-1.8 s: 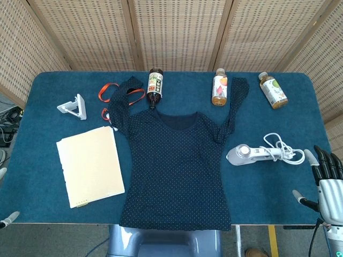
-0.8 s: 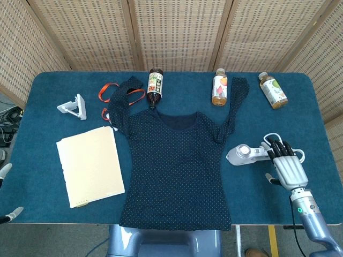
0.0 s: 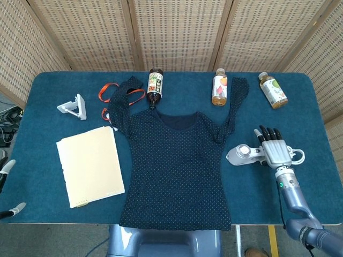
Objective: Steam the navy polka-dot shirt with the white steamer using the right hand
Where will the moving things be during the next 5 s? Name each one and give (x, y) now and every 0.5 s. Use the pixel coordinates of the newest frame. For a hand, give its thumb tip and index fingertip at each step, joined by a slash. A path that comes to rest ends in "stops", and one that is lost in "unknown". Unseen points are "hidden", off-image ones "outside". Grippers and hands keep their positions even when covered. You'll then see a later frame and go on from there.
white handheld steamer with cord: (263, 153) (262, 152) (259, 150) (255, 145) (244, 137) (215, 140) (182, 160) (178, 170) (199, 162) (213, 156) (200, 168)
left robot hand: (25, 203)/(15, 160) (26, 202)/(16, 159) (26, 201)/(17, 158) (28, 200)/(18, 158) (30, 200)/(21, 158) (30, 199)/(21, 157) (28, 198)/(19, 155) (28, 198)/(19, 155) (31, 198)/(23, 156) stops
right robot hand: (261, 160)/(255, 130) (256, 156)/(249, 126) (251, 153)/(245, 132) (252, 149)/(247, 134) (246, 143)/(238, 126) (215, 146)/(205, 130) (175, 165)/(167, 154) (170, 177)/(162, 167) (196, 167)/(187, 155) (211, 160)/(203, 149) (193, 173)/(184, 162)

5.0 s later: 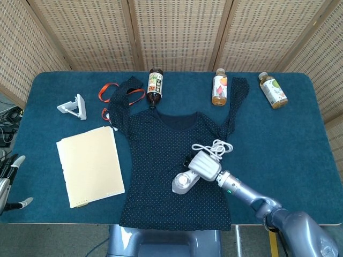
white handheld steamer with cord: (200, 168) (192, 190) (211, 176) (224, 170) (220, 183) (217, 193) (219, 178) (207, 170) (197, 168) (195, 162) (214, 144)
right robot hand: (193, 173)/(184, 162) (184, 196)/(174, 190) (207, 182)/(198, 172) (220, 176)/(210, 165) (214, 188)/(204, 180) (209, 198)/(199, 192) (214, 183)/(205, 173) (198, 174)/(190, 163) (187, 171)/(179, 160) (186, 165)/(178, 153) (209, 148)/(202, 135)

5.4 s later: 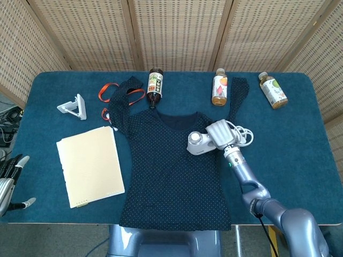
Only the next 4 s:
white handheld steamer with cord: (218, 140) (204, 152) (186, 175) (197, 162) (223, 136) (260, 120) (265, 128) (263, 136) (263, 137)
right robot hand: (213, 145)/(207, 131) (195, 158)/(187, 143) (176, 179)/(168, 168) (189, 167)/(181, 154) (221, 141)/(214, 124) (260, 126)/(254, 106) (263, 130)/(258, 108) (260, 138)/(255, 108) (256, 148)/(251, 114)

